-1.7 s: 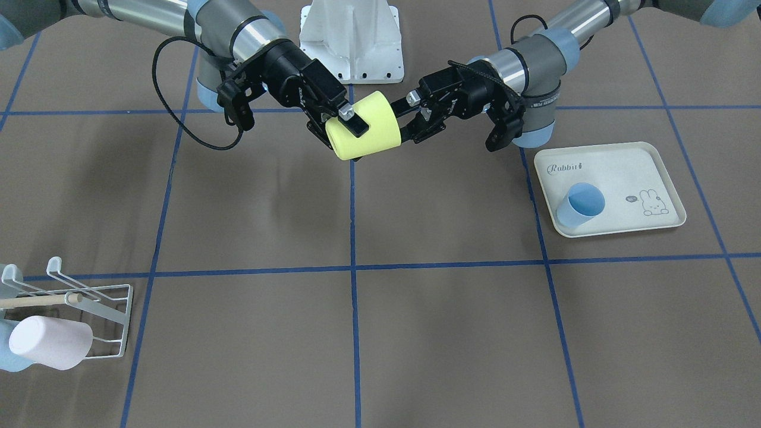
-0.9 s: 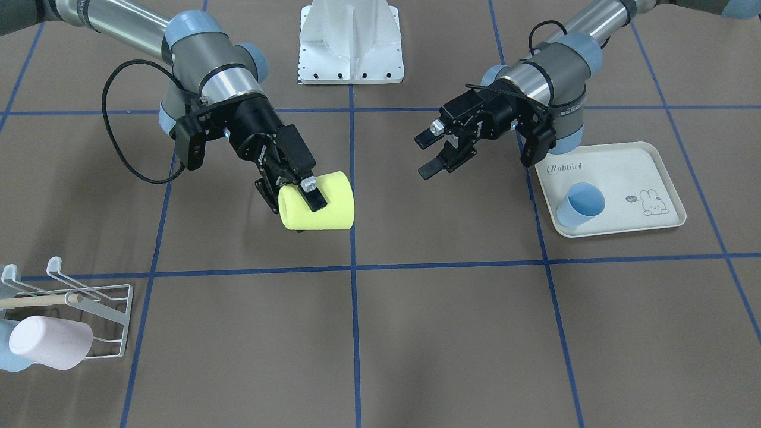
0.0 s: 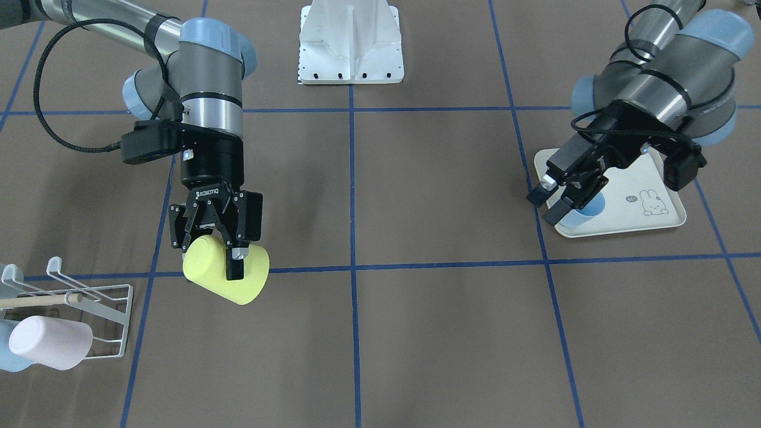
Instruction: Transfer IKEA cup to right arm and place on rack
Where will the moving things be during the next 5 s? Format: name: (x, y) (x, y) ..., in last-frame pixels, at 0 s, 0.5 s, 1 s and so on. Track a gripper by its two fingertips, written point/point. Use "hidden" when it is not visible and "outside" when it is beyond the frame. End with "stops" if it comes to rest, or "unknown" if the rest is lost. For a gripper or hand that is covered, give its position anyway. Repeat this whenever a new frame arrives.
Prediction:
yellow cup: (226, 270) (148, 272) (71, 274) (3, 276) (0, 275) (0, 274) (0, 274) (0, 273) stops
robot's left gripper: (544, 222)/(529, 203) (634, 222)/(614, 208) (684, 215)/(661, 203) (692, 214)/(667, 203) (700, 213)/(670, 204) (715, 212)/(678, 205) (721, 209)/(682, 202) stops
robot's right gripper: (234, 281)/(199, 283) (161, 302)/(119, 296) (44, 297)/outside outside outside outside outside outside outside outside (0, 291)/outside

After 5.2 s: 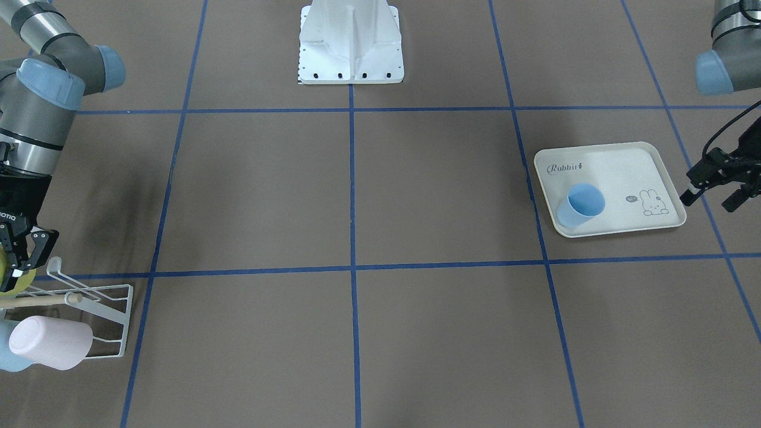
yellow cup: (7, 272) (15, 276) (24, 281) stops
light blue cup: (580, 206) (580, 206) (580, 206) (580, 206) (580, 206) (580, 206) (580, 206) (581, 205) (582, 204) (584, 202) (603, 193)
robot's left gripper: (725, 210)/(685, 203) (726, 210)/(686, 204) (720, 207)/(680, 201) (699, 195)/(659, 193) (667, 194)/(627, 194) (646, 195)/(606, 194) (632, 197)/(592, 196) (624, 201)/(585, 201) (614, 209)/(588, 209) (600, 205)/(596, 205) (621, 192)/(620, 192)
robot's right gripper: (2, 291)/outside (14, 289)/outside (12, 275)/outside (9, 241)/outside (30, 206)/outside (81, 178)/(64, 200) (107, 170)/(92, 195) (114, 172)/(99, 196) (117, 174)/(101, 198) (124, 173)/(108, 196) (145, 168)/(129, 193)

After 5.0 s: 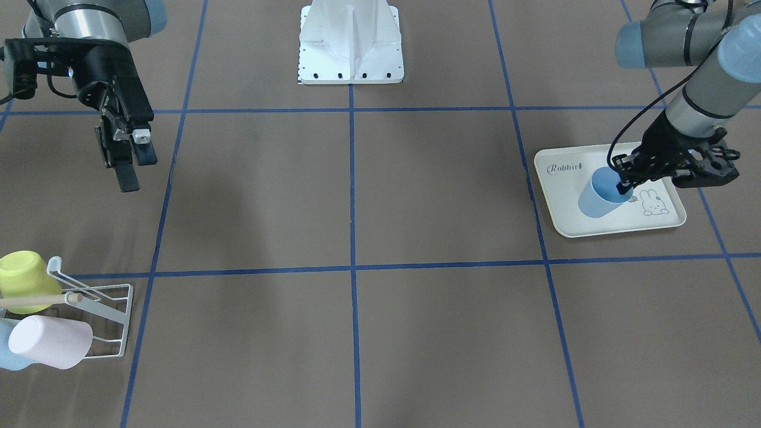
light blue cup: (604, 193) (585, 198) (562, 197) (539, 194) (478, 174) (463, 181) (450, 188) (443, 185) (432, 181) (410, 171) (391, 163)
robot's left gripper: (621, 192)/(620, 192) (606, 192)/(604, 193) (574, 193)/(574, 194) (552, 192)/(551, 192) (489, 177)/(489, 177) (435, 155)/(435, 155) (442, 187)/(443, 187) (440, 189)/(440, 189) (433, 184)/(434, 184) (409, 175)/(410, 175) (393, 166)/(394, 166)
robot's right gripper: (147, 168)/(131, 193) (217, 162)/(210, 187) (262, 142)/(261, 168) (295, 109)/(299, 140) (312, 96)/(315, 127) (328, 103)/(329, 132) (346, 111)/(345, 138) (347, 117)/(345, 143) (347, 126)/(343, 150) stops

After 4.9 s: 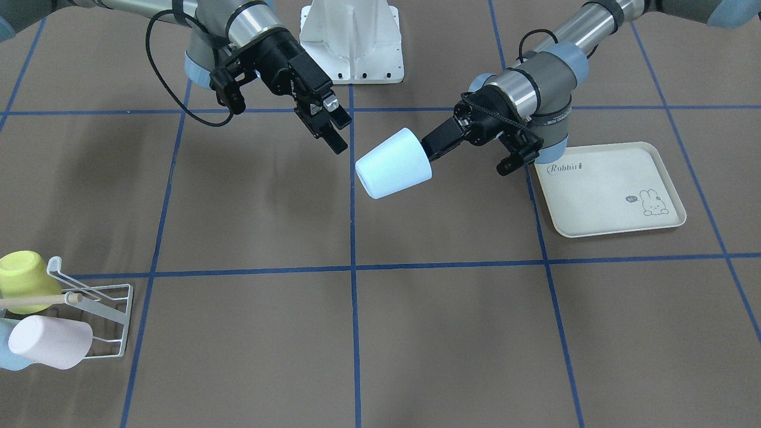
light blue cup: (394, 164) (383, 158) (373, 152) (364, 144) (355, 135) (346, 126) (345, 123) (345, 122) (345, 120) (332, 133) (315, 154)
robot's left gripper: (397, 168)/(397, 168) (383, 161)/(384, 160) (377, 156)/(377, 156) (368, 151)/(369, 151) (363, 147)/(363, 146) (352, 134)/(352, 133) (351, 132)/(351, 131) (350, 124)/(350, 123) (357, 130)/(359, 111) (368, 136)/(371, 110) (402, 170)/(402, 143)
robot's right gripper: (348, 128)/(344, 152) (348, 128)/(344, 152) (348, 129)/(344, 153) (348, 131)/(344, 154) (348, 132)/(344, 155) (348, 133)/(344, 155) (348, 133)/(344, 155) (351, 141)/(348, 157) (349, 141)/(347, 157) (342, 146)/(341, 163) (320, 174)/(314, 191)

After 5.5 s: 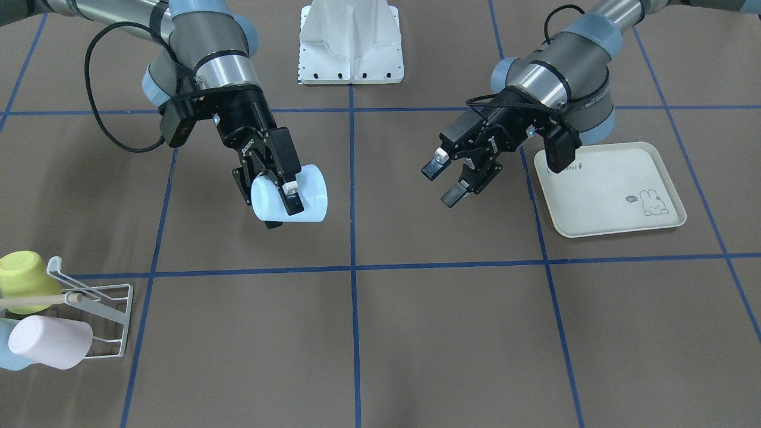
light blue cup: (290, 195) (237, 227) (173, 245) (112, 252) (51, 258) (45, 258) stops
robot's left gripper: (442, 202)/(425, 176) (502, 202)/(463, 184) (564, 198)/(517, 190) (614, 193)/(561, 191) (624, 189)/(571, 189) stops
robot's right gripper: (297, 215)/(278, 227) (248, 249)/(220, 255) (173, 275)/(135, 268) (90, 289)/(48, 272) (51, 288)/(8, 268) (41, 289)/outside (39, 290)/outside (37, 289)/outside (39, 289)/outside (42, 290)/(2, 268) (45, 290)/(5, 269)

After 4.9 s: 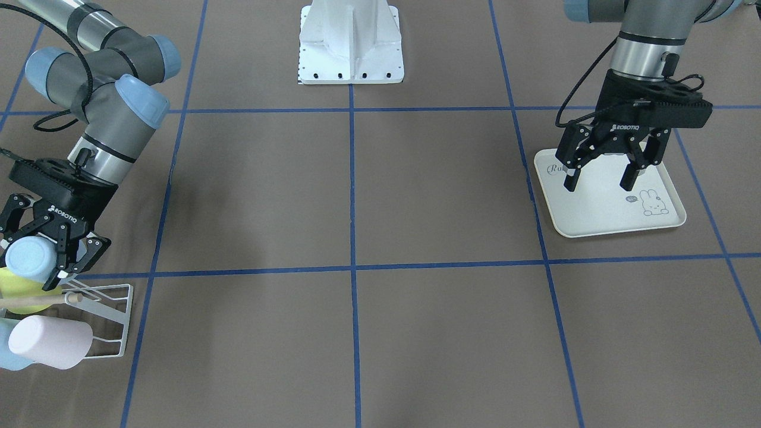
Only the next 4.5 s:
light blue cup: (42, 258) (44, 259) (47, 259) (51, 261) (59, 265) (69, 268) (76, 271) stops
robot's left gripper: (623, 190)/(571, 189) (624, 190)/(571, 190) (624, 190)/(571, 190) (624, 190)/(571, 190) (623, 190)/(571, 190) (626, 190)/(574, 190) (660, 191)/(605, 191) (751, 184)/(685, 185) outside/(734, 173) outside/(748, 148)
robot's right gripper: (44, 290)/(4, 269) (48, 289)/(8, 269) (50, 289)/(9, 269) (52, 292)/(12, 271) (63, 291)/(6, 263) (63, 283)/(3, 255) (44, 261)/outside outside outside outside

